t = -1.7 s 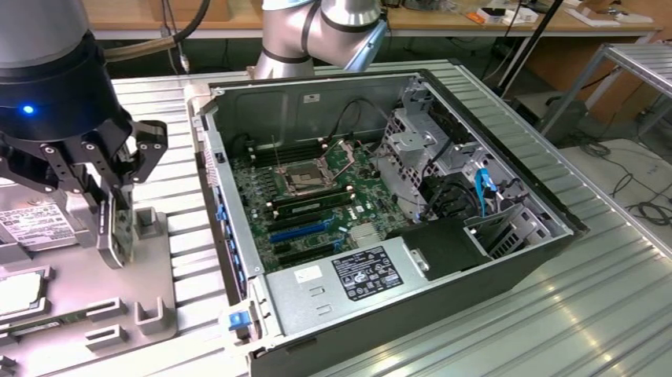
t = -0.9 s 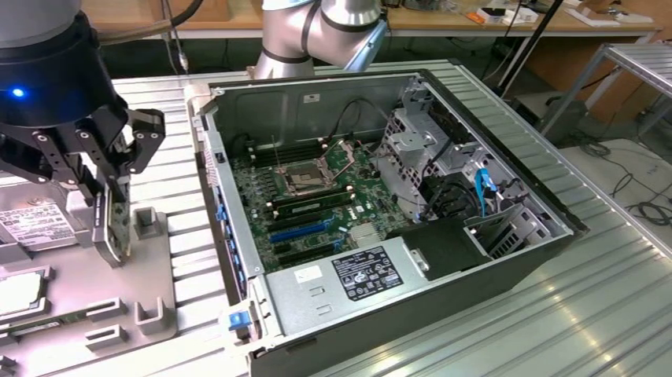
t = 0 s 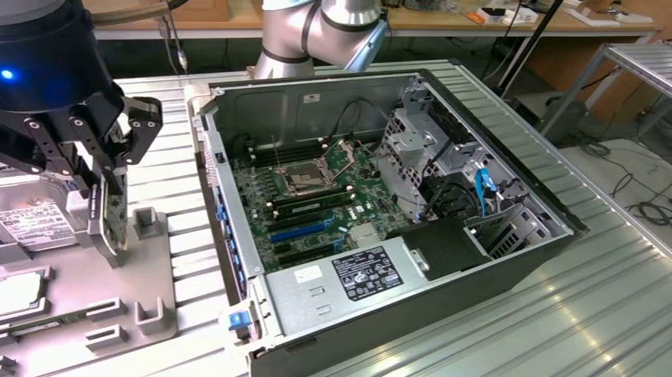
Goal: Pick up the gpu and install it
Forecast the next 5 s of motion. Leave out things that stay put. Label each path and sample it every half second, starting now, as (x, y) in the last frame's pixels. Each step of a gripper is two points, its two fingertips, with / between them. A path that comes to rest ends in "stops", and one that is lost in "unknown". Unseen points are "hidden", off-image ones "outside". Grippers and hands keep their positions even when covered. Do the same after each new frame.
graphics card: (108, 201) (107, 196) (105, 191) (102, 185) (100, 181) (98, 176) (96, 172) (94, 167) (93, 165) (95, 165) (100, 165)
gripper: (115, 186)/(94, 188) (113, 181)/(92, 184) (111, 178)/(90, 180) (108, 172)/(86, 174) (106, 167)/(84, 169) (104, 163)/(81, 165) (102, 159)/(79, 161) (100, 154)/(77, 156) (100, 154)/(77, 156) (100, 154)/(77, 156) (106, 153)/(83, 155)

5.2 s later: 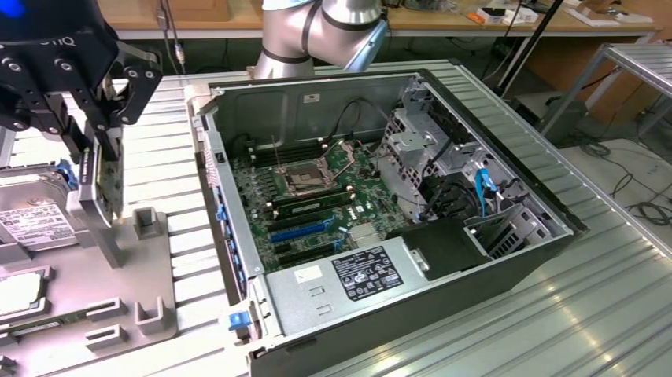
graphics card: (102, 164) (112, 163) (121, 162) (129, 161) (137, 160) (147, 158) (159, 157) (170, 155) (178, 154) (187, 153) (199, 151)
gripper: (109, 152)/(87, 154) (121, 151)/(99, 153) (128, 150)/(106, 152) (136, 149)/(114, 151) (147, 147)/(125, 149) (155, 146)/(134, 148) (165, 145)/(145, 146) (180, 143)/(160, 144) (188, 142)/(168, 143) (197, 141)/(177, 142) (208, 139)/(189, 141)

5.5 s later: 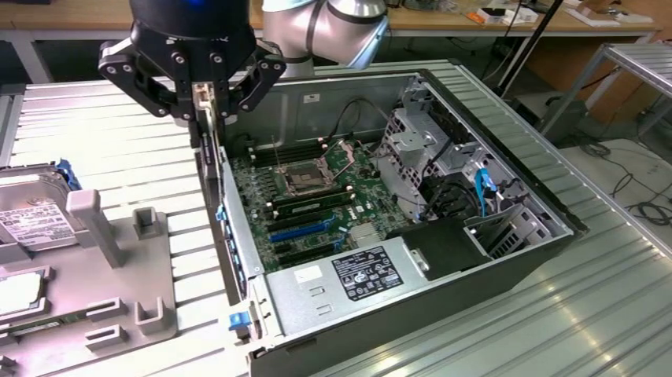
graphics card: (210, 149) (220, 147) (229, 146) (239, 144) (250, 142) (257, 142) (267, 140) (275, 139) (282, 138) (290, 137) (299, 136)
gripper: (218, 138)/(200, 139) (229, 136)/(211, 138) (237, 135)/(219, 137) (246, 134)/(229, 135) (255, 133)/(238, 134) (264, 132)/(247, 133) (271, 131)/(255, 132) (281, 129)/(265, 131) (287, 129)/(271, 130) (294, 128)/(279, 129) (303, 126)/(288, 128)

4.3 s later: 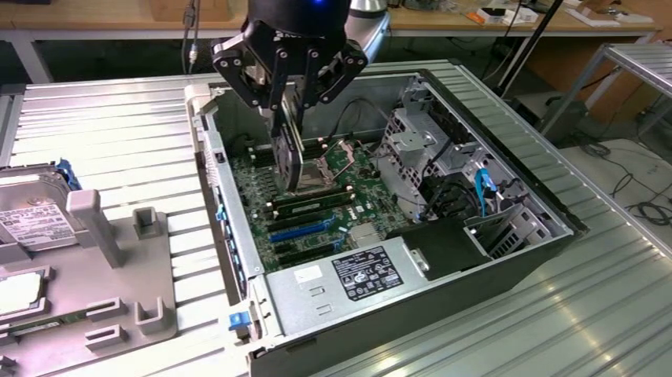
graphics card: (287, 137) (295, 136) (304, 135) (313, 134) (323, 132) (330, 130) (338, 129) (346, 128) (352, 126) (356, 125) (361, 124)
gripper: (292, 128)/(276, 129) (300, 127)/(284, 128) (309, 126)/(293, 127) (317, 125)/(302, 126) (327, 123)/(313, 124) (334, 122)/(319, 123) (342, 121)/(328, 122) (351, 120)/(337, 121) (357, 119)/(343, 120) (364, 118)/(351, 119) (371, 117)/(358, 118)

